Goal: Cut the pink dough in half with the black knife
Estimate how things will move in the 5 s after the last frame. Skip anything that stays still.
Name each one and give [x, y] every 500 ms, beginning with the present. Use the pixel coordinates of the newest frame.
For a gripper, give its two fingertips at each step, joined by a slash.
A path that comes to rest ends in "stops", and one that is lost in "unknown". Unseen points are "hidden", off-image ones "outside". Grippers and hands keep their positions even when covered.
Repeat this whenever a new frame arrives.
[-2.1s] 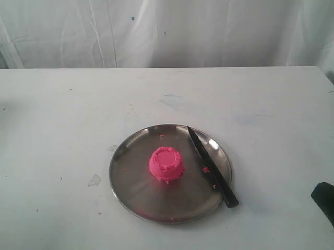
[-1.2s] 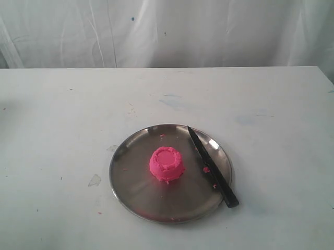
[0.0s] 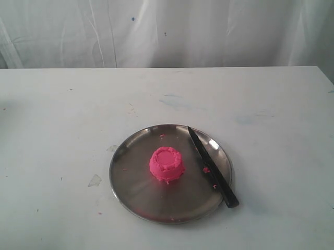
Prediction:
black knife: [213, 169] [213, 169] [213, 169] [213, 169] [213, 169] [213, 169] [213, 169] [213, 169] [213, 169] [210, 171] [213, 144]
robot's right gripper: outside outside outside [216, 157]/[235, 143] [234, 141]/[253, 139] [216, 148]/[230, 150] [215, 161]/[228, 162] [205, 168]/[217, 167] [203, 175]/[215, 174] [204, 179]/[210, 179] [209, 150]/[215, 149]

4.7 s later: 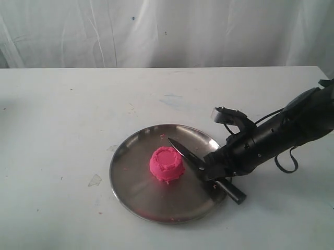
black knife: [208, 171] [217, 127] [211, 127] [201, 112] [224, 120] [207, 131] [231, 137] [222, 156] [211, 167] [198, 167] [194, 164]
robot's right gripper: [202, 179]/[208, 178] [211, 135]/[218, 133] [209, 136]/[215, 132] [203, 131]/[210, 124] [221, 136]/[229, 133] [207, 149]/[214, 142] [229, 151]/[237, 145] [229, 175]/[236, 167] [204, 170]/[210, 163] [197, 176]/[203, 169] [194, 171]/[199, 164]

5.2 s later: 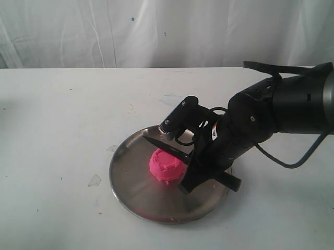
black knife: [193, 162] [195, 164] [189, 159] [186, 158] [184, 156] [185, 165] [186, 166] [187, 167] stops
robot's left gripper: outside outside [40, 129]/[42, 129] [101, 100]/[105, 100] [114, 110]/[125, 109] [115, 109]/[125, 107] [129, 124]/[130, 124] [138, 137]/[139, 137] [142, 131]/[143, 130] [155, 146]/[156, 145] [157, 154]/[158, 153]
robot's right gripper: [194, 171]/[199, 164] [195, 172]/[201, 165] [190, 169]/[196, 161] [187, 164]/[192, 157] [188, 166]/[192, 158] [190, 175]/[194, 168] [191, 176]/[195, 169] [193, 177]/[197, 170] stops

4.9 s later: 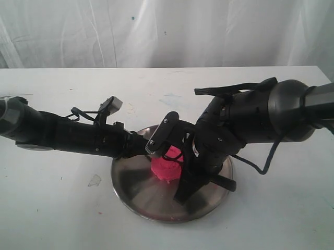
black knife: [186, 168] [188, 172] [190, 173] [195, 178] [199, 180] [201, 174] [201, 171] [193, 181] [186, 183] [184, 179] [184, 179]
robot's left gripper: [157, 154]/[158, 153] [155, 156]/[156, 155] [154, 156]/[156, 156] [148, 144]/[150, 144] [145, 132]/[146, 131] [145, 134]/[146, 134] [146, 134]/[147, 134] [135, 111]/[136, 111] [113, 105]/[115, 105] [85, 120]/[86, 120] [75, 116]/[77, 116]
robot's right gripper: [193, 178]/[197, 171] [194, 186]/[198, 180] [197, 189]/[201, 182] [200, 190]/[204, 183] [203, 195]/[207, 189] [210, 193]/[213, 186] [206, 180]/[210, 174] [198, 194]/[203, 188] [188, 193]/[192, 186] [184, 183]/[189, 177] [186, 189]/[191, 185]

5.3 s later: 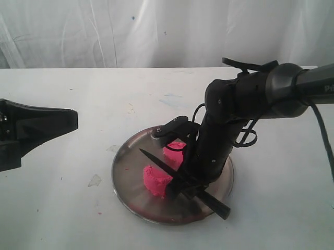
robot's left gripper: [77, 119]/[79, 119] [79, 121]/[81, 122] [73, 119]/[75, 120] [61, 115]/[63, 115] [61, 115]/[62, 115] [61, 115]/[62, 116] [61, 115]/[62, 116] [61, 115]/[62, 116] [61, 115]/[62, 116] [56, 115]/[57, 116] outside
robot's right gripper: [186, 196]/[191, 192] [181, 201]/[195, 189] [189, 176]/[203, 165] [217, 116]/[217, 116] [264, 72]/[264, 72] [301, 158]/[301, 158] [319, 187]/[319, 187] outside stops

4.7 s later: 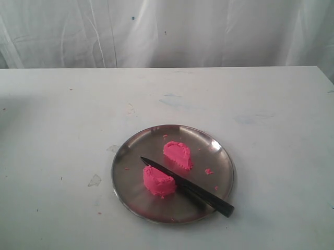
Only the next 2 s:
robot's left gripper: [2, 125]/[3, 125] outside outside stops

